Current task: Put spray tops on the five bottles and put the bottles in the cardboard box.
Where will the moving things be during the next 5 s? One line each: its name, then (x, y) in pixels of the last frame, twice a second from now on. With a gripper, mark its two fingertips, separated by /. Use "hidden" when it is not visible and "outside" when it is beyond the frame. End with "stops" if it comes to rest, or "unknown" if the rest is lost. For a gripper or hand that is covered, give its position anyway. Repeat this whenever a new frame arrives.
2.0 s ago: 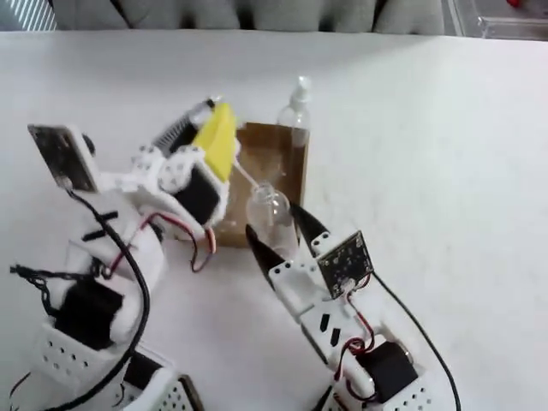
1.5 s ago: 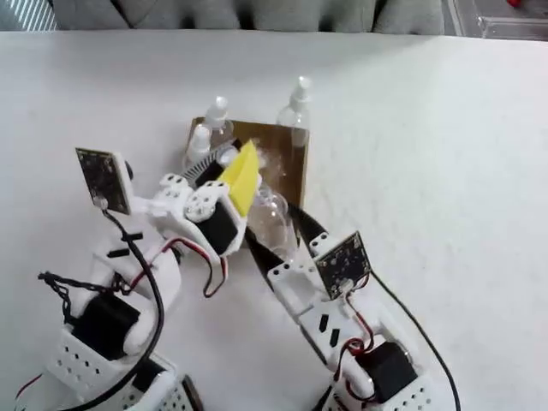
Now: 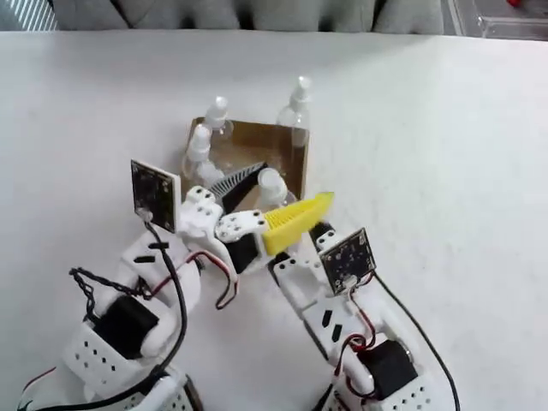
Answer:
clear plastic bottle: (282, 224) (302, 210) (337, 189) (337, 142) (309, 155) (280, 168) (258, 174) (246, 168) (246, 179) (263, 182) (283, 166)
white spray top with tube: (273, 189) (301, 164) (342, 146) (350, 98) (323, 115) (296, 132) (276, 140) (267, 136) (280, 164) (302, 176) (307, 149)
left gripper: (266, 163)/(332, 193) (253, 186)/(335, 234) (225, 214)/(304, 262) (232, 216)/(243, 220) (239, 214)/(250, 218) (247, 212)/(256, 216) (249, 210)/(259, 214) (246, 207)/(255, 211) (258, 206)/(266, 210) (239, 213)/(250, 215) (170, 222)/(179, 221)
right gripper: (255, 225)/(299, 205) (280, 203)/(325, 188) (309, 177)/(357, 166) (309, 131)/(361, 121) (281, 149)/(335, 137) (254, 168)/(308, 153) (233, 176)/(288, 160) (222, 168)/(277, 152) (230, 181)/(284, 171) (249, 184)/(301, 177) (267, 161)/(314, 153)

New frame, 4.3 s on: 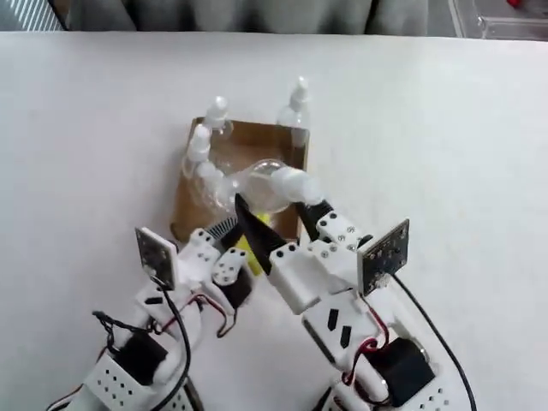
clear plastic bottle: (251, 188) (281, 171) (283, 163) (276, 172) (276, 178) (275, 181) (277, 182) (282, 184) stops
white spray top with tube: (295, 186) (313, 160) (299, 138) (287, 143) (281, 149) (276, 153) (277, 154) (285, 156) stops
left gripper: (256, 211)/(268, 215) (214, 218)/(223, 216) (127, 227)/(135, 227) (128, 229)/(136, 230) stops
right gripper: (238, 193)/(291, 187) (265, 170)/(317, 162) (266, 155)/(309, 147) (258, 165)/(299, 156) (258, 172)/(297, 163) (258, 177)/(295, 167) (260, 178)/(297, 168) (265, 181)/(301, 171) (267, 183)/(303, 172) (258, 187)/(314, 174) (263, 174)/(319, 163)

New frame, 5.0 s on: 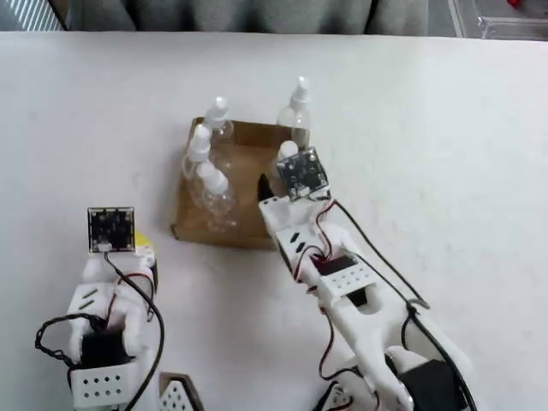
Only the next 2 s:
left gripper: (129, 231)/(137, 232) (129, 231)/(137, 232) (131, 240)/(139, 241) (134, 262)/(143, 263) (138, 284)/(146, 285)
right gripper: (263, 174)/(319, 163) (298, 195)/(353, 184) (323, 219)/(372, 210) (336, 248)/(367, 243) (348, 277)/(362, 275)

